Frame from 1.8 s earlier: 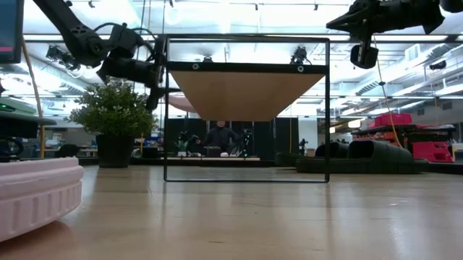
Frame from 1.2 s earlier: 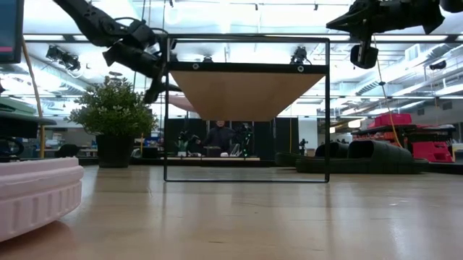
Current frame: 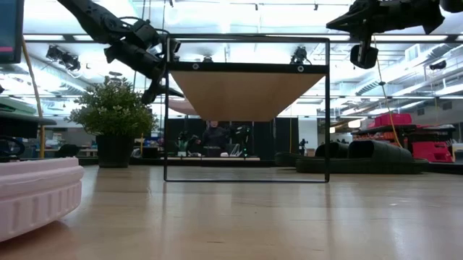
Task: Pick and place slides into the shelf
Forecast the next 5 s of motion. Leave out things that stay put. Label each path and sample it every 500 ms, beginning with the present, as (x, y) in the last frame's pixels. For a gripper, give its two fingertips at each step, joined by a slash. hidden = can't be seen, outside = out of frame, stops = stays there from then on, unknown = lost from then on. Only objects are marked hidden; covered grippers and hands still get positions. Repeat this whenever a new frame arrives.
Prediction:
robot's left gripper: (185, 95)/(193, 80) (184, 96)/(192, 81) (182, 95)/(190, 80) (180, 88)/(186, 74) (202, 29)/(205, 11) (220, 22)/outside (200, 22)/outside outside outside outside outside
robot's right gripper: (327, 25)/(327, 26) (327, 25)/(327, 26) (327, 25)/(327, 26) (327, 25)/(327, 26) (328, 24)/(327, 26) (328, 24)/(328, 25) (336, 15)/(335, 17) (349, 21)/(348, 23) (349, 21)/(348, 23) (346, 25)/(345, 27) (345, 25)/(345, 27)

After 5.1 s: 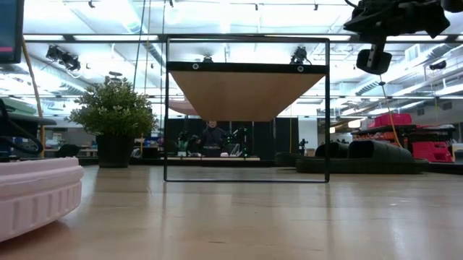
pink slide sandal: (36, 195) (36, 195) (36, 195) (36, 195) (36, 195) (46, 188) (78, 195) (94, 186) (109, 162) (135, 132) (200, 105)
robot's left gripper: outside outside outside outside outside outside outside outside outside (47, 66)/(61, 49) (118, 26)/(119, 25)

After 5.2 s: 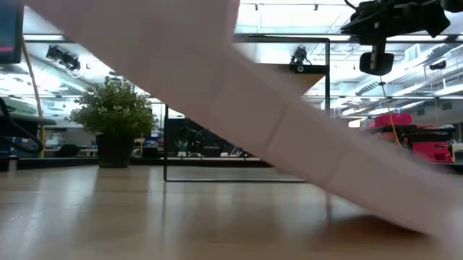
pink slide sandal: (235, 94) hidden hidden (286, 13) (236, 33) (232, 25) (249, 12) (241, 36) (214, 59) (205, 77) (203, 85)
robot's left gripper: outside outside outside outside (218, 11)/(218, 11) outside outside (214, 15)/(214, 15) (193, 40)/(193, 40) (184, 61)/(184, 61) (182, 66)/(182, 66)
robot's right gripper: (342, 28)/(342, 31) (342, 28)/(342, 31) (342, 28)/(342, 31) (343, 28)/(342, 30) (344, 26)/(343, 28) (347, 20)/(347, 22) (345, 21)/(345, 23) (345, 21)/(345, 23) (344, 23)/(343, 25) stops

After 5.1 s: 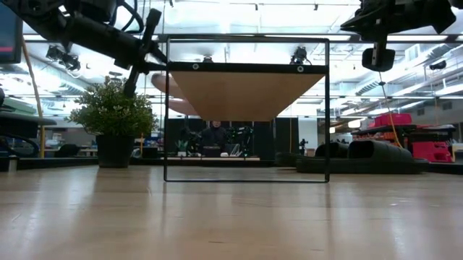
pink slide sandal: (203, 86) (203, 89) (203, 90) (203, 88) (204, 89) (204, 93) stops
robot's left gripper: (181, 70)/(181, 70) (180, 74)/(180, 74) (181, 75)/(181, 75) (182, 73)/(182, 73) (182, 74)/(182, 74) (178, 80)/(178, 80) (177, 83)/(178, 81) (177, 81)/(179, 78) (178, 80)/(181, 72) (180, 93)/(184, 84) (185, 86)/(189, 73)

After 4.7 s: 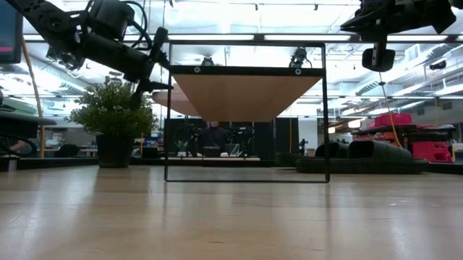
robot's left gripper: (183, 89)/(187, 79) (185, 86)/(189, 73) (185, 87)/(190, 71) (184, 89)/(189, 74) (178, 85)/(184, 71) (166, 80)/(172, 66) (147, 83)/(153, 72) (152, 63)/(153, 61) (157, 22)/(157, 21) (183, 6)/(183, 3) outside
robot's right gripper: (342, 26)/(341, 28) (342, 26)/(341, 28) (342, 26)/(341, 28) (342, 26)/(341, 28) (342, 26)/(341, 28) (342, 26)/(341, 28) (342, 26)/(341, 28) (342, 26)/(341, 28) (341, 36)/(342, 38) (378, 41)/(379, 43) (381, 69)/(382, 70)

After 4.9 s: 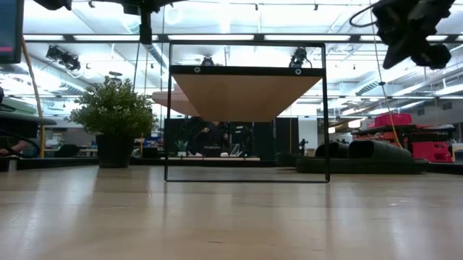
black slide sandal: (325, 156) (325, 156) (325, 156) (325, 156) (325, 156) (325, 156) (325, 156) (325, 156) (319, 156) (313, 157) (308, 157)
robot's right gripper: (383, 66)/(384, 68) (376, 92)/(377, 93) (371, 106)/(373, 108) (353, 105)/(362, 110) (346, 122)/(360, 127) (346, 138)/(362, 141) (351, 147)/(368, 150) (348, 148)/(365, 151) (328, 148)/(343, 154) (325, 141)/(339, 148) (329, 144)/(343, 150)

